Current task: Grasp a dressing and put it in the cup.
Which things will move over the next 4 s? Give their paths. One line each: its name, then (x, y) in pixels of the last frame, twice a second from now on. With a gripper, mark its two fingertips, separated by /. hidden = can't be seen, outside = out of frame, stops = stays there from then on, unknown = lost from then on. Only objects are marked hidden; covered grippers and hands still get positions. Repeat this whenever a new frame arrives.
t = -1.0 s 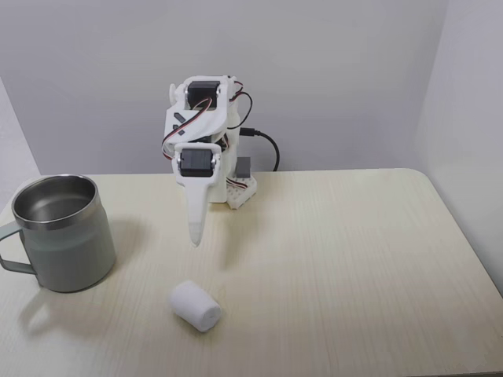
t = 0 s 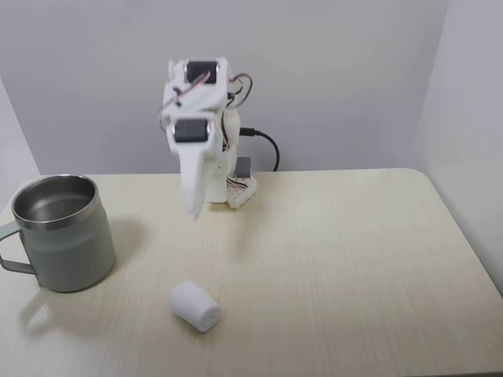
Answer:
white gauze roll: (195, 306) (195, 306) (195, 306) (195, 306) (183, 269) (150, 181) (67, 135) (40, 165) hidden
white robot gripper: (194, 219)/(194, 210) (148, 228)/(188, 223) (156, 266)/(193, 253) (179, 312)/(201, 288) (181, 286)/(192, 268) (148, 198)/(161, 187) (59, 152)/(80, 141) (28, 179)/(53, 165) (6, 187)/(51, 180)

